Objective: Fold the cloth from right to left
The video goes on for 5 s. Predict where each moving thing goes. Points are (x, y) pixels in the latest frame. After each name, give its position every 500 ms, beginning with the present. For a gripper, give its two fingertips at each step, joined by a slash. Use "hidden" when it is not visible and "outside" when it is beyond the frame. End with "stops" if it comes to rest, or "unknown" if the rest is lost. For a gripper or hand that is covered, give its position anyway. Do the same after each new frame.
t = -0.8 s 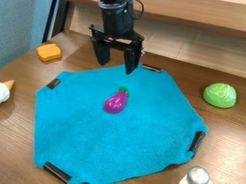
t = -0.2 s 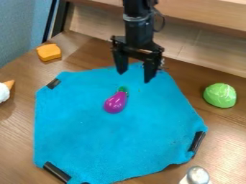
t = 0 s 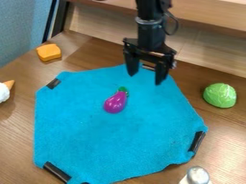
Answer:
blue cloth: (113, 121) (113, 121) (113, 121) (113, 121) (113, 121) (115, 122) (118, 124) (109, 120) (101, 115) (96, 111) (95, 108)
purple toy eggplant: (116, 101) (116, 101) (116, 101) (116, 101) (116, 101) (118, 102) (122, 103) (123, 103) (123, 103) hidden hidden
black robot gripper: (132, 76)/(158, 85) (159, 92)/(187, 104) (177, 112)/(207, 126) (181, 126)/(213, 143) (178, 137)/(210, 154) (182, 141)/(204, 155) (188, 143)/(195, 149) (164, 109)/(170, 114) (140, 75)/(145, 78) (107, 71)/(113, 74) (87, 70)/(92, 72)

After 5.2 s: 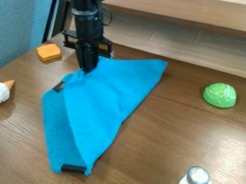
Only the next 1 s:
black robot gripper: (83, 71)/(88, 73) (80, 73)/(91, 78) (78, 75)/(102, 81)

